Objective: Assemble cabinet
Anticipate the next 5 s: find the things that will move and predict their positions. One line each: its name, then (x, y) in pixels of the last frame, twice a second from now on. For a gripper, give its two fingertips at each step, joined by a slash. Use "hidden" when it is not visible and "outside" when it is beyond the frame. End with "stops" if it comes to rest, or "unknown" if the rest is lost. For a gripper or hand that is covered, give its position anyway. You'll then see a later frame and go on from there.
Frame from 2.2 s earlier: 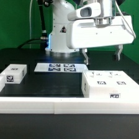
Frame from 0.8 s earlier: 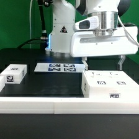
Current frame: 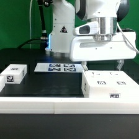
white cabinet body with doors: (109, 85) (109, 85) (109, 85) (109, 85) (109, 85) (109, 85) (106, 85) (105, 81) (106, 77) (106, 76) (106, 75)
gripper: (90, 77)/(116, 75) (88, 83)/(114, 82) (88, 83)/(113, 82) (85, 84)/(111, 83) (85, 86)/(112, 85) (89, 85)/(108, 85) (98, 85)/(100, 85) (99, 84)/(99, 84) (99, 62)/(99, 62) (100, 63)/(100, 63) (101, 56)/(101, 56)

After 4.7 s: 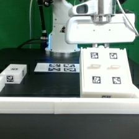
white cabinet body with doors: (106, 75) (106, 74) (107, 73) (106, 73) (106, 72) (107, 73) (109, 75) stops
gripper: (100, 61)/(100, 61) (101, 57)/(101, 57) (100, 53)/(100, 53) (101, 53)/(101, 53) (101, 48)/(101, 48) (101, 48)/(101, 48) (105, 41)/(105, 41) (102, 42)/(108, 41) (93, 42)/(116, 41) (79, 47)/(107, 46) (72, 51)/(99, 50)

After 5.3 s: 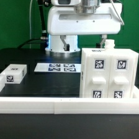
white rectangular cabinet top: (14, 74) (14, 74) (14, 74) (14, 74) (14, 74) (14, 74) (15, 72) (20, 62) (31, 50) (56, 35) (62, 34)
gripper: (68, 51)/(96, 50) (36, 56)/(63, 56) (15, 58)/(42, 58) (0, 62)/(26, 62) outside/(24, 67) outside/(24, 72) (3, 72)/(21, 73) (6, 66)/(24, 66) (24, 44)/(44, 44) (51, 28)/(73, 28) (51, 30)/(73, 31)

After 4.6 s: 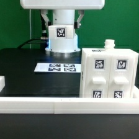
white cabinet body with doors: (109, 75) (109, 75) (109, 75) (109, 75) (108, 75) (107, 75) (106, 75) (105, 75) (107, 75) (111, 75) (114, 76)
white rectangular cabinet top: (61, 32) (63, 35) (89, 29) (105, 32) (108, 35) (109, 39) (108, 40) (107, 40) (108, 40) (110, 40) (115, 40)
gripper: (50, 29)/(72, 29) (54, 31)/(76, 31) (79, 25)/(104, 26) (89, 28)/(115, 29) (95, 30)/(121, 31) (95, 36)/(121, 37) (94, 36)/(119, 37) (94, 36)/(119, 37) (94, 36)/(120, 37) (99, 37)/(122, 38) (104, 37)/(122, 39)

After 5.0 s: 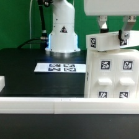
gripper: (104, 37)/(122, 39) (110, 37)/(119, 39) (115, 37)/(115, 39) (116, 36)/(116, 39) (119, 27)/(122, 28) (120, 24)/(126, 23) (112, 24)/outside (107, 25)/outside (104, 25)/outside (104, 26)/outside (108, 27)/(133, 25)

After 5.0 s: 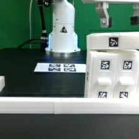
gripper: (108, 27)/(133, 25) (111, 30)/(126, 29) (110, 34)/(125, 33) (111, 39)/(124, 37) (111, 38)/(124, 37) (108, 38)/(126, 37) (104, 38)/(129, 38) (103, 39)/(129, 39) (104, 39)/(127, 40) (106, 39)/(123, 40) (112, 39)/(119, 40)

